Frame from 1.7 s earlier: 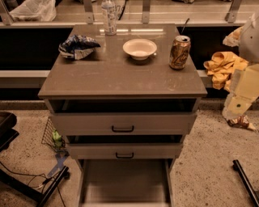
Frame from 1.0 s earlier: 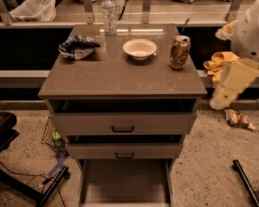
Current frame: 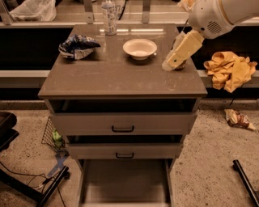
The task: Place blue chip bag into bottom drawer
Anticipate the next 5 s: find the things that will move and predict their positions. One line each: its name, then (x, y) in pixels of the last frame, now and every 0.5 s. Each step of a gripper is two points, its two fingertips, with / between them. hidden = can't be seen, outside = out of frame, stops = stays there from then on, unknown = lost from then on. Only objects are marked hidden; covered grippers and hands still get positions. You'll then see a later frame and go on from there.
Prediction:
blue chip bag: (78, 47) (78, 47) (78, 47) (78, 47) (78, 47) (78, 47) (77, 48) (75, 49) (74, 46) (75, 34) (84, 20)
robot gripper: (166, 68)/(178, 4) (137, 63)/(146, 4) (108, 57)/(114, 4) (88, 58)/(93, 13) (79, 58)/(84, 22) (77, 57)/(80, 32) (75, 53)/(79, 37) (75, 48)/(77, 41) (74, 44)/(76, 37) (75, 31)/(77, 24) (84, 15)/(86, 7)

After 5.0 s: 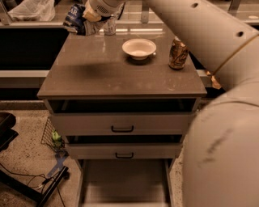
blue chip bag: (84, 20) (108, 16) (132, 34) (152, 64) (151, 80) (153, 87) (159, 108) (167, 134) (173, 154) (174, 167) (168, 168)
robot gripper: (84, 15)/(86, 7) (111, 11)/(114, 4) (135, 29)/(139, 23) (156, 60)/(162, 54) (156, 77)/(163, 71) (158, 84)/(165, 78) (164, 106)/(172, 100) (175, 133)/(182, 128) (183, 154)/(190, 148) (184, 168)/(190, 162) (178, 170)/(184, 164)

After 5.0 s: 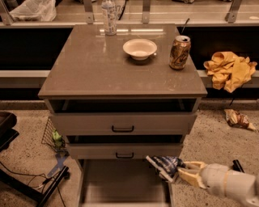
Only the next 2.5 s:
blue chip bag: (168, 168) (152, 173) (136, 178) (125, 182) (123, 184) (121, 186)
robot gripper: (178, 170)/(184, 164) (161, 175)/(166, 169) (144, 179)/(149, 174) (131, 183)/(136, 179) (129, 185)/(134, 181) (127, 186)/(132, 182)

